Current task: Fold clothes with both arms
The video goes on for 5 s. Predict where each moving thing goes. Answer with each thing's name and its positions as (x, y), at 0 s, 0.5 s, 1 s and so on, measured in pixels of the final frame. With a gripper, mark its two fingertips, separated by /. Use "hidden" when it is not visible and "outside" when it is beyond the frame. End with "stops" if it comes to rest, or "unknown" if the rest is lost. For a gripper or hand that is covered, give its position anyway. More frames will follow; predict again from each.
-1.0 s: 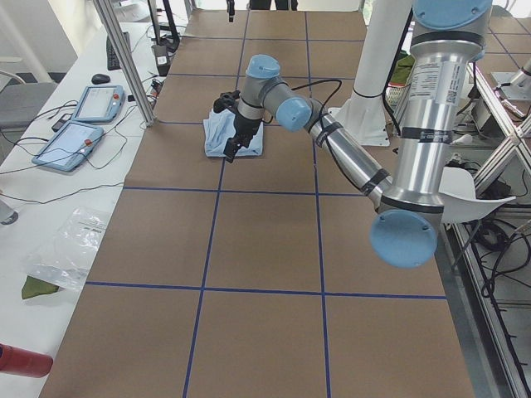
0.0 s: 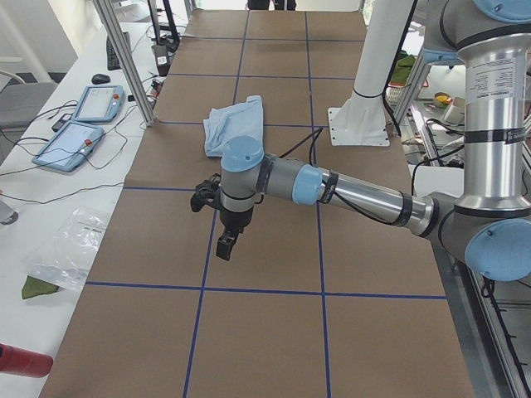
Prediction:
robot's left gripper: (226, 260)/(239, 235) (239, 271)/(248, 244) (252, 280)/(258, 251) (254, 284)/(260, 255) (249, 280)/(256, 251) stops

